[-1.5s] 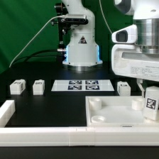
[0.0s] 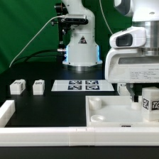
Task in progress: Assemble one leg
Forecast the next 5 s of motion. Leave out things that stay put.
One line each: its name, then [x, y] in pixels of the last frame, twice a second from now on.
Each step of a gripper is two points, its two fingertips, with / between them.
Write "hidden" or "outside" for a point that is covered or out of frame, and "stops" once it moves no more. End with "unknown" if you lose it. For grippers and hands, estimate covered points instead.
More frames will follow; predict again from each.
gripper: [139, 102]/outside [140, 105]/outside [147, 103]/[158, 101] [147, 103]/[158, 101] [146, 102]/outside [150, 100]/outside [147, 99]/outside [139, 100]/outside [138, 103]/outside [138, 106]/outside [145, 105]/[156, 103]

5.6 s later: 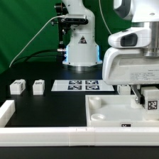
white table leg: [151, 104] [151, 104] [151, 104] [151, 104] [151, 104] [151, 104] [151, 104] [149, 104] [148, 104] [147, 103] [136, 102]
white square tabletop: [124, 112] [124, 111] [124, 111] [124, 111] [124, 111] [124, 111] [124, 111] [123, 111] [121, 110] [121, 110] [113, 107]
gripper: [143, 103]/[157, 103] [144, 102]/[157, 104] [148, 100]/[156, 105] [146, 101]/[156, 106] [136, 101]/outside [134, 103]/outside [134, 106]/[158, 103] [138, 105]/[154, 103] [140, 105]/[152, 104] [143, 103]/[156, 105] [131, 101]/[142, 105]

